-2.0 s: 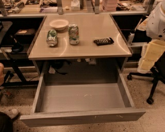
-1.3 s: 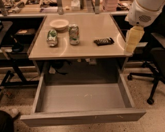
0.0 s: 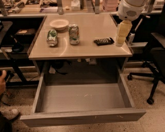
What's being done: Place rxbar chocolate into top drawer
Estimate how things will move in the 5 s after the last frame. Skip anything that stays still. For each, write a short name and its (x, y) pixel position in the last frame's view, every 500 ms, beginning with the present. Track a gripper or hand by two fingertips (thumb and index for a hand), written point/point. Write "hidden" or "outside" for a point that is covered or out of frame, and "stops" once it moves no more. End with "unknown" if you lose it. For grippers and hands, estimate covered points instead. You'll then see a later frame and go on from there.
robot gripper: (119, 46)/(117, 15) (116, 43)/(115, 16) (113, 43)/(112, 19) (110, 44)/(109, 21) (107, 44)/(107, 23) (106, 46)/(105, 26) (106, 47)/(106, 27) (107, 48)/(106, 28) (107, 50)/(106, 29) (107, 50)/(106, 31) (106, 48)/(105, 37)
human hand: (4, 71)/(1, 75) (11, 69)/(8, 74) (15, 69)/(11, 73) (7, 67)/(4, 73) (4, 69)/(2, 75) (4, 73)/(1, 77) (4, 74)/(1, 78) (4, 75)/(2, 79) (4, 77)/(1, 81) (3, 78)/(1, 82) (1, 79)/(0, 84)

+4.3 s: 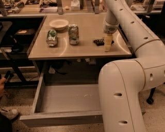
black chocolate rxbar: (104, 42) (103, 43) (103, 43) (102, 42) (102, 42) (102, 39) (104, 39) (104, 42) (106, 45) (108, 48) (107, 51)
robot gripper: (107, 51)/(106, 29) (106, 49)/(105, 35) (106, 47)/(105, 38) (105, 46)/(104, 39) (105, 45)/(104, 39) (106, 41)/(105, 36) (108, 40)/(107, 37) (108, 43)/(107, 39) (110, 46)/(109, 43) (112, 50)/(111, 46) (111, 53)/(110, 49)

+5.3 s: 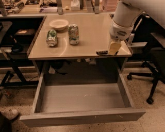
black chocolate rxbar: (107, 53) (105, 59) (102, 65) (99, 72) (96, 77) (93, 81) (89, 83) (85, 84) (82, 85) (81, 85) (81, 86)
robot gripper: (111, 55)/(110, 51) (108, 61)/(108, 57) (106, 67)/(105, 63) (102, 74)/(102, 70) (99, 80)/(99, 75) (96, 83)/(96, 79) (92, 86)/(92, 82) (88, 87)/(88, 82) (85, 87)/(85, 83) (83, 88)/(84, 84) (82, 88)/(83, 84)

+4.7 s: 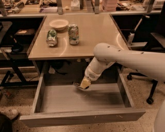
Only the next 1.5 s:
black chocolate rxbar: (81, 86) (81, 86) (81, 86) (81, 91)
robot gripper: (82, 88)/(83, 84) (82, 88)/(83, 84) (82, 88)/(83, 84) (81, 94)/(84, 78)

